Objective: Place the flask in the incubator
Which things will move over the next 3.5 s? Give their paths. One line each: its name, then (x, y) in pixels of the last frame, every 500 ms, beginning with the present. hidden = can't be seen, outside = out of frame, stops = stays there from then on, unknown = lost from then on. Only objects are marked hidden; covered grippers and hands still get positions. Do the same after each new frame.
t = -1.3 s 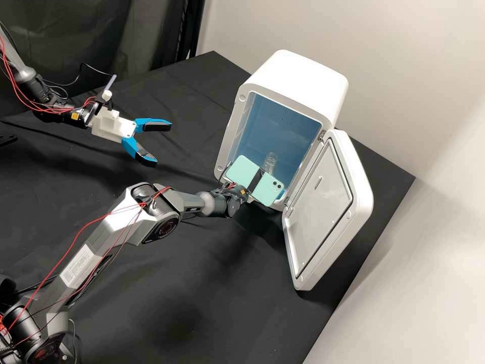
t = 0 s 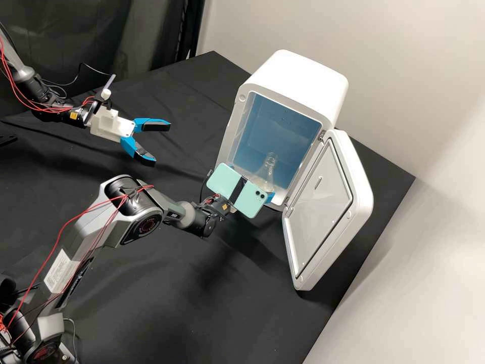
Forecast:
robot's right gripper: (256, 194) (258, 194) (258, 194) (258, 194) (261, 197) (264, 197) (268, 195) (271, 193)

